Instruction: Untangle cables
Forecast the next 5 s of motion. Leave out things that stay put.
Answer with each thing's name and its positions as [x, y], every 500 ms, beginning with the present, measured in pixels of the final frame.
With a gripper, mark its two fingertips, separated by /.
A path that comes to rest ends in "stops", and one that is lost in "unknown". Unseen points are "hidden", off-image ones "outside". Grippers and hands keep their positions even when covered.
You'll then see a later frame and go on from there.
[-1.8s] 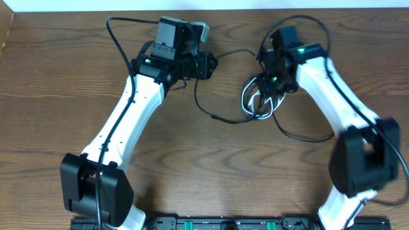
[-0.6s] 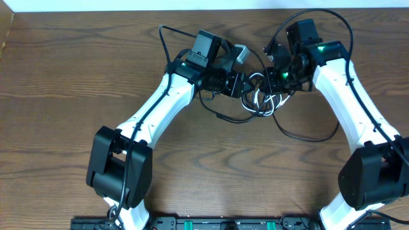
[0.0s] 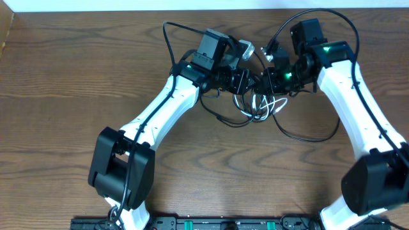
white cable: [259, 105] [262, 111] [264, 114] [265, 114] [266, 114] [265, 114] [265, 114] [265, 114] [261, 116] [261, 105] [262, 98]
robot's left gripper: [248, 78]/[257, 82] [242, 79]/[252, 82] [237, 76]/[247, 79] [237, 76]/[248, 79] [237, 76]/[248, 79] [237, 77]/[248, 79] [237, 77]/[248, 79] [237, 77]/[248, 79] [238, 77]/[247, 79] [246, 69]/[255, 74] [244, 83]/[254, 88]
robot's right gripper: [255, 91]/[255, 91] [259, 93]/[259, 93] [256, 93]/[263, 93] [259, 103]/[262, 103] [259, 107]/[265, 107] [261, 96]/[273, 94] [260, 103]/[269, 102] [259, 106]/[267, 105] [261, 108]/[261, 108] [255, 93]/[255, 93] [261, 86]/[261, 86]

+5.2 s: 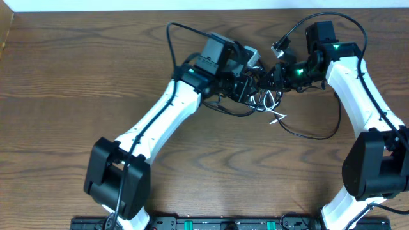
white cable: [263, 97] [257, 101] [254, 101] [256, 102] [259, 104] [275, 122] [283, 125] [284, 125] [284, 125] [284, 125] [279, 122]
black cable with large USB plug: [295, 109] [293, 110] [290, 111] [289, 111] [291, 115] [296, 123] [298, 126] [299, 127] [299, 127] [299, 127] [294, 126]
black cable with small plugs: [239, 89] [236, 91] [235, 93] [234, 93] [236, 96] [247, 106] stops
robot's left gripper: [249, 84]/[259, 89] [241, 70]/[252, 74] [238, 69]/[250, 73] [229, 64]/[240, 67] [208, 53]/[220, 55] [204, 43]/[216, 44] [206, 49]/[217, 50] [205, 53]/[217, 54] [229, 79]/[243, 80] [243, 107]/[258, 109] [256, 117]/[271, 120]
robot's right gripper: [258, 85]/[258, 85] [255, 86]/[255, 86] [253, 86]/[253, 86] [259, 85]/[259, 85] [279, 86]/[279, 86] [298, 95]/[298, 95] [313, 111]/[339, 116] [288, 98]/[311, 100] [290, 93]/[312, 100] [304, 93]/[326, 103] [304, 93]/[326, 102]

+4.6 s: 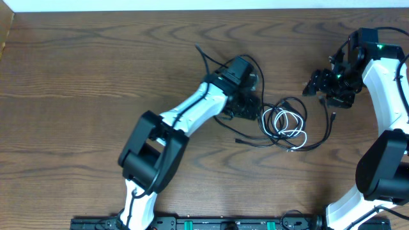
white cable: [284, 125] [278, 121] [272, 116] [264, 109] [252, 99] [243, 90] [239, 80] [240, 73] [242, 65] [220, 67] [197, 72]
black cable with large USB plug: [299, 127] [293, 126] [287, 126] [280, 123] [269, 118] [264, 114] [261, 110] [262, 109] [263, 109] [257, 104] [249, 102]
black cable with small plugs: [251, 108] [248, 105] [245, 103] [239, 98] [231, 91] [226, 83] [221, 73] [203, 69] [185, 64] [178, 55] [169, 51]
robot's left gripper: [245, 112]/[260, 115] [257, 116]/[271, 120] [263, 120]/[264, 121] [253, 66]/[254, 66] [253, 63]/[255, 63] [258, 62]/[259, 62] [210, 42]/[211, 42] [144, 56]/[145, 55] [101, 62]/[102, 61] [110, 48]/[112, 48] outside
robot's right gripper: [304, 93]/[326, 102] [304, 93]/[326, 102] [304, 94]/[326, 102] [276, 90]/[294, 93] [256, 77]/[271, 80] [242, 74]/[256, 74] [261, 71]/[261, 71] [287, 74]/[287, 74] [322, 34]/[322, 34] [317, 36]/[317, 36] [268, 51]/[282, 52]

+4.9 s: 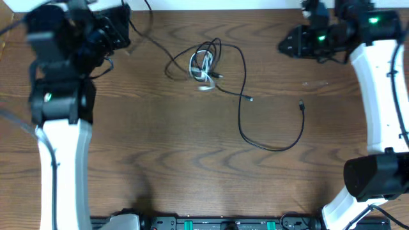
white cable: [202, 68] [178, 88] [155, 107] [153, 103] [158, 97] [194, 83] [246, 70] [253, 78] [250, 88] [250, 81] [251, 80]
black cable with large USB plug: [252, 100] [239, 114] [227, 128] [226, 126] [227, 125] [239, 123] [263, 120] [269, 118] [272, 115] stops
black cable with small plugs: [173, 49] [156, 61] [139, 74] [139, 73] [142, 70] [159, 65] [182, 68] [189, 73] [195, 77] [197, 77] [200, 76]
robot's left gripper: [126, 6]/[128, 5] outside outside outside outside [97, 1]/[98, 1] [95, 8]/[97, 8] [110, 45]/[111, 44] [122, 59]/[130, 55] [134, 49]/[151, 45] [187, 55]/[205, 54]
robot's right gripper: [277, 48]/[289, 49] [241, 55]/[257, 55] [209, 66]/[226, 63] [172, 89]/[186, 86] [167, 95]/[168, 95] [226, 68]/[227, 68] [260, 51]/[261, 51] [298, 7]/[299, 7] outside [294, 18]/[308, 18] [284, 46]/[300, 50]

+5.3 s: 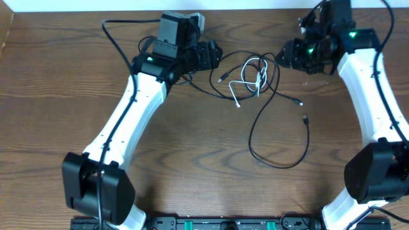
white cable: [251, 80] [251, 80] [251, 80] [252, 80] [252, 80] [251, 80] [243, 79] [245, 72] [238, 64] [223, 63] [215, 61]
black cable with large USB plug: [272, 115] [272, 115] [272, 115] [272, 115] [272, 115] [272, 115] [271, 115] [270, 115] [267, 116] [264, 119] [260, 120]
black cable with small plugs: [202, 75] [202, 75] [202, 75] [202, 75] [202, 75] [203, 76] [201, 75] [211, 72] [224, 69] [236, 70] [254, 68]
robot's left gripper: [206, 55]/[223, 52] [234, 67]/[251, 64] [250, 76]/[266, 74] [258, 79]/[272, 78] [263, 82]/[277, 81] [261, 86]/[268, 86] [256, 76]/[257, 76] [250, 57]/[251, 57] [223, 36]/[224, 36] [152, 11]/[153, 10] [146, 16]/[147, 15]
robot's right gripper: [275, 61]/[289, 64] [269, 74]/[280, 77] [277, 80]/[277, 80] [277, 83]/[277, 83] [278, 84]/[278, 84] [278, 85]/[278, 85] [279, 85]/[279, 85] [270, 84]/[270, 84] [277, 88]/[277, 88] [293, 99]/[293, 99] [319, 86]/[319, 86]

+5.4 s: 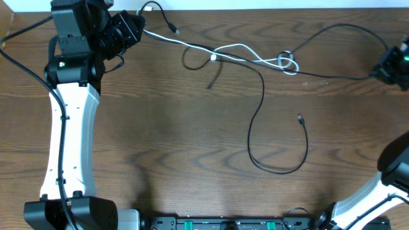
white cable: [233, 54] [227, 67] [221, 79] [220, 85] [222, 85] [224, 86] [223, 86] [223, 86] [224, 82] [224, 75] [225, 72]
black cable with small plugs: [288, 52] [277, 66] [266, 79] [263, 85] [265, 85] [266, 86] [266, 86] [266, 86] [266, 84] [265, 80] [265, 78]
robot's left gripper: [141, 21]/[142, 21] [129, 28]/[130, 28] [163, 36]/[164, 35] [187, 42]/[188, 42] [189, 35]/[190, 35] [188, 35]/[189, 35] [185, 35]/[186, 34] [183, 35]/[184, 34] [185, 40]/[186, 39] stops
robot's right gripper: [375, 73]/[375, 73] [393, 86]/[393, 86] [331, 79]/[348, 87] [268, 67]/[284, 66] [219, 75]/[233, 67] [209, 83]/[221, 72] [203, 87]/[214, 74] [198, 88]/[212, 72] [203, 71]/[214, 61] [217, 59]/[219, 57] [222, 59]/[227, 55]

